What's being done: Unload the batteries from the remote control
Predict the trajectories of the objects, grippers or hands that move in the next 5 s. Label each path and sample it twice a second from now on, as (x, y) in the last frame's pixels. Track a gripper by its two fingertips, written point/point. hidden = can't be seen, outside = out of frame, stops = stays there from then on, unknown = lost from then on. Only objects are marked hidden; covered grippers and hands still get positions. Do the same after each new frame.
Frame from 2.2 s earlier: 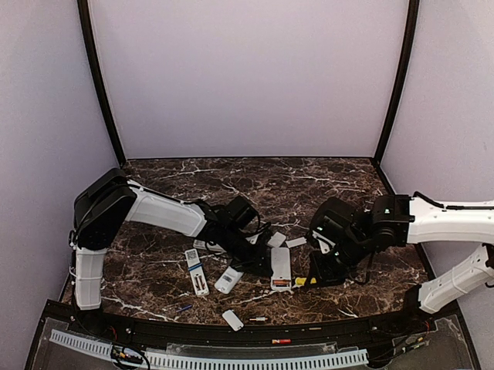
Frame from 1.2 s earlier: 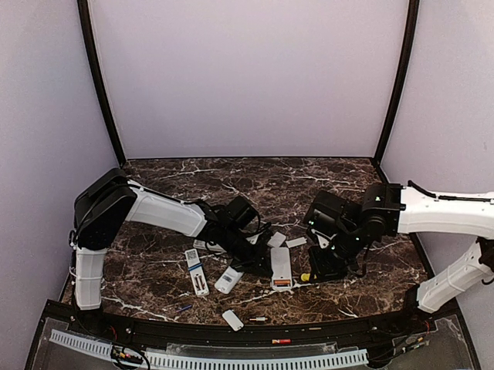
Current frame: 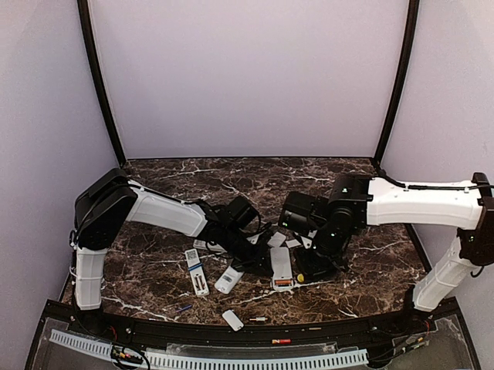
yellow-handled screwdriver: (301, 277) (303, 279) (305, 281) (297, 277) (302, 275) (303, 273) (294, 268) (286, 268) (281, 270) stops
wide white remote control: (282, 269) (282, 269) (282, 269) (282, 269) (281, 269) (280, 269) (274, 268) stops
orange battery: (283, 281) (283, 281) (283, 281) (282, 281) (282, 281) (280, 281) (266, 276) (259, 274) stops
robot's left gripper: (271, 275)/(272, 275) (271, 275)/(272, 275) (271, 276)/(272, 276) (271, 276)/(273, 276) (268, 268)/(277, 266) (268, 255)/(281, 253) (272, 258)/(284, 256) (260, 242)/(271, 240) (249, 274)/(258, 272) (247, 278)/(253, 277) (247, 279)/(251, 279)
robot's right gripper: (307, 280)/(313, 279) (307, 286)/(312, 285) (309, 287)/(314, 287) (298, 280)/(302, 280) (316, 273)/(320, 273) (307, 281)/(311, 281) (292, 273)/(296, 273) (291, 274)/(296, 273) (284, 274)/(288, 273) stops

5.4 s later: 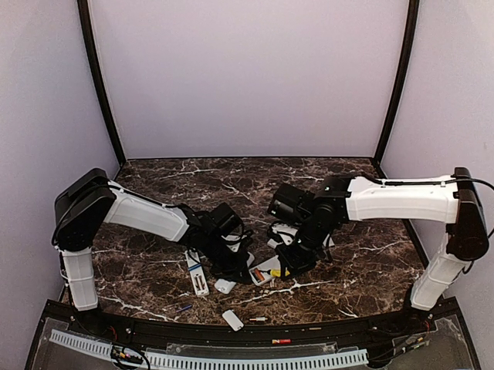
yellow-handled screwdriver: (277, 273) (292, 260) (304, 249) (307, 248) (308, 254) (307, 258) (301, 255) (299, 255) (298, 257) stops
wide white remote control: (272, 268) (276, 267) (278, 266) (278, 266) (276, 269) (273, 276) stops
orange battery: (259, 274) (262, 272) (263, 270) (263, 270) (265, 267) (268, 264) stops
narrow white battery cover: hidden hidden (296, 242) (296, 242) (291, 250) (291, 254) stops
robot's left gripper: (249, 282)/(250, 282) (248, 277)/(250, 277) (250, 267)/(256, 265) (251, 270)/(264, 267) (251, 270)/(265, 266) (258, 261)/(272, 258) (260, 260)/(266, 259) (257, 263)/(262, 262) stops
robot's right gripper: (283, 279)/(287, 278) (283, 268)/(288, 267) (311, 251)/(315, 251) (312, 251)/(316, 250) (313, 263)/(317, 261) (314, 271)/(318, 270) (306, 259)/(310, 258) (304, 259)/(308, 259) (303, 261)/(307, 261) stops

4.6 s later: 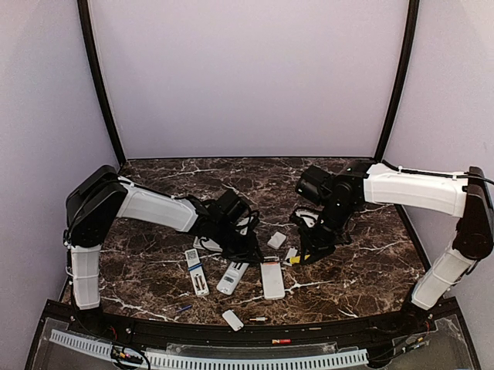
yellow-handled screwdriver: (298, 259) (297, 260) (297, 262) (295, 264) (294, 265) (292, 266) (280, 252) (293, 247) (296, 246) (297, 247) (300, 247)
wide white remote control: (272, 278) (272, 278) (272, 278) (270, 278) (268, 278) (261, 279) (260, 281) stops
robot's left gripper: (257, 262)/(263, 261) (259, 261)/(263, 261) (260, 260)/(262, 260) (260, 260)/(262, 259) (260, 260)/(262, 259) (260, 260)/(262, 259) (262, 262)/(264, 261) (257, 258)/(267, 257) (254, 262)/(272, 267) (243, 280)/(265, 292) (249, 283)/(271, 298)
robot's right gripper: (302, 264)/(306, 263) (302, 264)/(306, 264) (301, 269)/(305, 268) (297, 271)/(301, 272) (296, 270)/(300, 272) (295, 270)/(299, 271) (283, 257)/(286, 259) (294, 252)/(298, 253) (302, 255)/(306, 256) stops

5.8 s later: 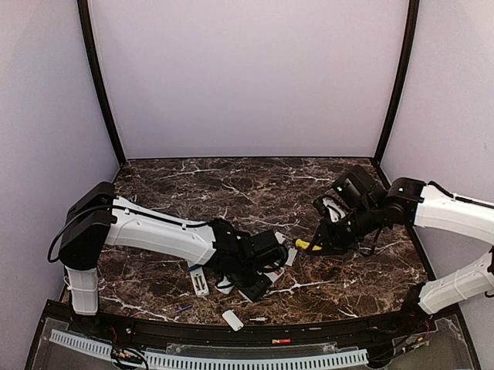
yellow-handled screwdriver: (306, 245) (313, 240) (292, 257) (290, 261) (287, 266) (287, 271) (289, 276) (291, 261) (297, 262) (300, 269) (296, 274)
wide white remote control: (262, 283) (250, 237) (246, 253) (247, 262) (248, 272) (247, 277) stops
orange battery: (275, 271) (262, 230) (259, 249) (260, 259) (261, 270) (261, 275) (260, 279) (256, 299) (256, 320) stops
small silver battery: (259, 319) (259, 319) (259, 319) (259, 319) (259, 319) (259, 319) (259, 319) (259, 319) (260, 326) (261, 331) (261, 331)
robot's left gripper: (248, 280)/(262, 292) (234, 236)/(244, 253) (229, 248)/(235, 267) (232, 258)/(236, 277) (232, 263)/(236, 281) (232, 267)/(234, 286) (232, 271)/(234, 290) (238, 270)/(240, 289) (236, 268)/(239, 286) stops
robot's right gripper: (308, 252)/(312, 252) (317, 247)/(320, 247) (296, 265)/(300, 263) (295, 268)/(299, 267) (292, 271)/(296, 269) (291, 279)/(295, 279) (293, 281)/(296, 281) (296, 265)/(298, 266) (303, 265)/(305, 266) (305, 275)/(309, 275) (300, 280)/(304, 279)

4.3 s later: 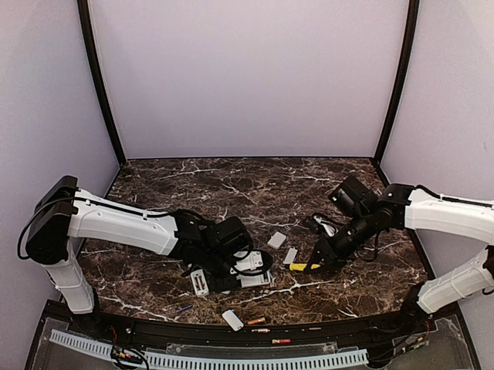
yellow-handled screwdriver: (302, 267) (296, 274) (294, 276) (293, 277) (291, 276) (290, 277) (287, 264) (296, 267) (293, 271) (289, 273) (283, 277)
robot's right gripper: (307, 272)/(310, 272) (301, 278)/(305, 278) (299, 281)/(303, 280) (298, 281)/(302, 281) (297, 281)/(301, 281) (295, 283)/(299, 283) (292, 268)/(295, 269) (301, 272)/(304, 272) (298, 277)/(301, 277) (296, 278)/(300, 277) (288, 282)/(292, 282)

